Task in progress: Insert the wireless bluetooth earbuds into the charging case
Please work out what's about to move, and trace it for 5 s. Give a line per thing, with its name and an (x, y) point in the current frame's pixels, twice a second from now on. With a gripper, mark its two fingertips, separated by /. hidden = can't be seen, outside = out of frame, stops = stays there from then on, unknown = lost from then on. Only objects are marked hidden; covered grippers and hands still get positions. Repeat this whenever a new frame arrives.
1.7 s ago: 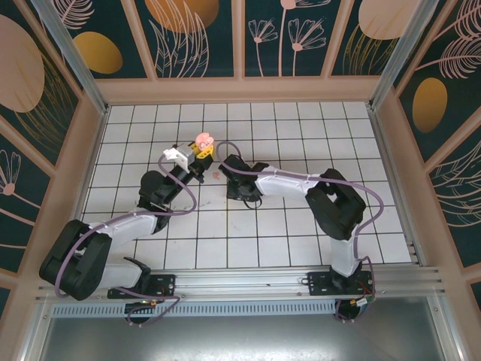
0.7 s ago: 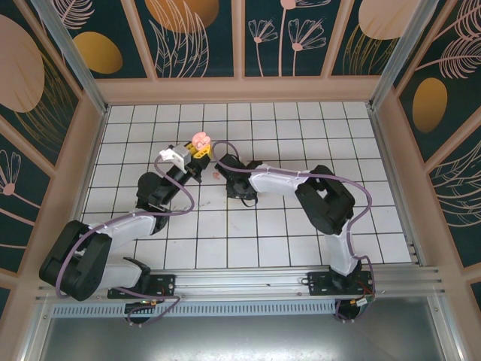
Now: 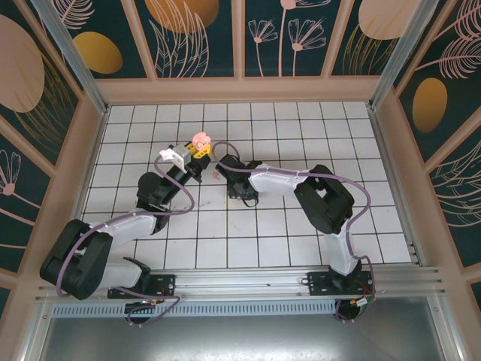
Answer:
round pink charging case: (201, 141) (201, 141) (205, 143) (215, 148) (220, 149) (224, 149) (225, 149) (226, 150) (227, 150) (228, 148) (228, 159)
pale pink earbud: hidden hidden hidden hidden hidden hidden hidden hidden hidden (231, 150) (232, 159)
robot's left gripper: (205, 142)/(209, 145) (205, 143)/(210, 146) (208, 145)/(212, 148) (218, 150)/(222, 154) (229, 151)/(232, 155) (231, 152)/(234, 156) (232, 153)/(235, 157) (232, 154)/(235, 158) (232, 154)/(235, 158) (232, 151)/(234, 156) (232, 161)/(234, 165)
robot's right gripper: (239, 193)/(244, 193) (244, 192)/(247, 193) (255, 176)/(258, 176) (250, 135)/(254, 136) (231, 139)/(235, 138) (229, 142)/(233, 141) (231, 142)/(235, 141) (232, 142)/(236, 142) (231, 146)/(235, 146) (239, 129)/(258, 128) (239, 124)/(245, 125)

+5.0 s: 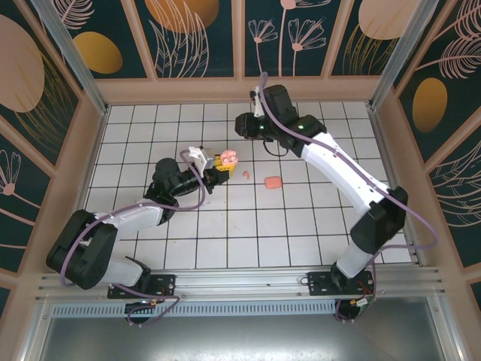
round pink charging case: (228, 159) (229, 160) (230, 161) (222, 178) (212, 199) stops
robot's left gripper: (232, 161)/(234, 165) (232, 163)/(234, 167) (233, 162)/(235, 165) (222, 187)/(225, 188) (211, 203)/(214, 203) (205, 199)/(213, 198) (183, 180)/(198, 178) (168, 152)/(194, 151) (167, 146)/(192, 143) (165, 137)/(190, 133) (167, 137)/(191, 131)
robot's right gripper: (238, 125)/(245, 125) (226, 146)/(227, 146) (255, 154)/(258, 154) (272, 182)/(280, 185) (272, 180)/(282, 184) (270, 178)/(284, 183) (268, 173)/(287, 177) (265, 176)/(287, 175) (264, 180)/(284, 178) (265, 183)/(281, 181) (264, 182)/(278, 180)

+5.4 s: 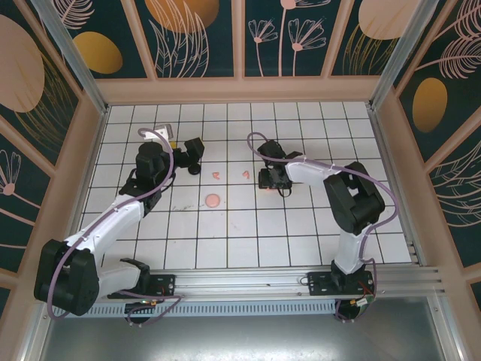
rectangular coral charging case: (273, 183) hidden hidden (275, 145) (269, 142) (257, 143) (251, 144) (250, 144) (250, 144) (251, 145) (250, 152)
robot's left gripper: (175, 143)/(198, 139) (183, 152)/(204, 149) (202, 158)/(222, 157) (212, 153)/(229, 153) (226, 156)/(241, 157) (242, 150)/(252, 152) (247, 148)/(255, 150) (248, 146)/(255, 149) (249, 148)/(253, 149) (250, 148)/(252, 149) (249, 154)/(251, 155)
robot's right gripper: (265, 183)/(279, 183) (266, 172)/(279, 175) (273, 151)/(285, 157) (272, 139)/(282, 148) (266, 134)/(274, 144) (254, 135)/(261, 146) (247, 139)/(254, 149) (247, 139)/(254, 149) (247, 138)/(254, 149) (246, 137)/(255, 150) (269, 124)/(281, 138)

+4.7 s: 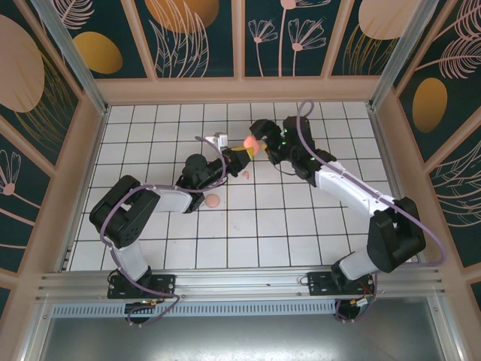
rectangular coral charging case: (251, 145) (249, 156) (248, 164) (249, 165) (249, 164) (250, 162) (250, 160) (249, 158) (249, 158) (248, 157) (252, 146)
robot's left gripper: (250, 149)/(252, 149) (243, 154)/(245, 155) (247, 169)/(248, 171) (247, 169)/(248, 170) (247, 167)/(248, 169) (247, 167)/(248, 169) (247, 162)/(248, 164) (247, 161)/(247, 163) (247, 161)/(247, 163) (246, 160)/(247, 162) (245, 155)/(247, 160)
robot's right gripper: (252, 128)/(262, 145) (271, 135)/(287, 143) (257, 161)/(270, 157) (251, 166)/(262, 162) (261, 167)/(271, 165) (262, 164)/(271, 163) (261, 165)/(265, 165) (258, 161)/(261, 162) (256, 157)/(258, 157) (255, 155)/(256, 155) (254, 153)/(254, 153)

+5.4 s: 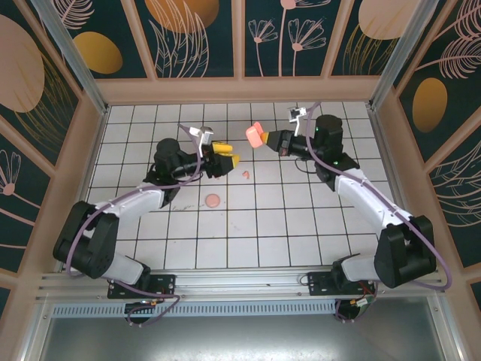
rectangular coral charging case: (256, 135) (253, 143) (250, 151) (247, 158) (245, 157) (242, 156) (224, 150) (196, 138) (182, 137) (168, 135) (162, 135)
robot's left gripper: (232, 148)/(239, 157) (233, 136)/(240, 150) (241, 149)/(243, 160) (242, 153)/(244, 162) (242, 155)/(243, 161) (242, 158)/(242, 161) (222, 148)/(223, 151) (189, 143)/(192, 144) (167, 138)/(170, 138) stops
robot's right gripper: (262, 136)/(263, 136) (271, 140)/(271, 140) (266, 153)/(267, 153) (254, 155)/(254, 155) (252, 154)/(252, 154) (250, 152)/(253, 150) (264, 144)/(277, 140) (232, 174)/(244, 171) (213, 173)/(225, 168) (210, 171)/(221, 167) (210, 175)/(220, 171)

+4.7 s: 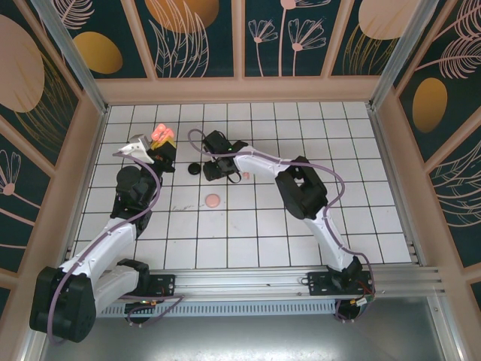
rectangular coral charging case: (162, 135) (162, 135) (162, 135) (162, 135) (162, 135) (162, 135) (162, 135) (162, 135) (162, 135) (166, 133) (183, 134)
robot's left gripper: (165, 138)/(168, 138) (164, 138)/(168, 138) (164, 138)/(168, 138) (164, 139)/(168, 138) (164, 139)/(168, 139) (164, 139)/(168, 139) (164, 139)/(168, 139) (164, 139)/(168, 139) (164, 139)/(168, 139) (167, 137)/(171, 136) (185, 136)/(189, 138)
robot's right gripper: (210, 174)/(221, 170) (210, 174)/(219, 171) (212, 174)/(221, 171) (213, 173)/(220, 171) (213, 173)/(218, 172) (211, 173)/(220, 171) (211, 174)/(219, 172) (211, 174)/(218, 172) (212, 174)/(217, 173) (224, 163)/(229, 163) (242, 136)/(246, 136)

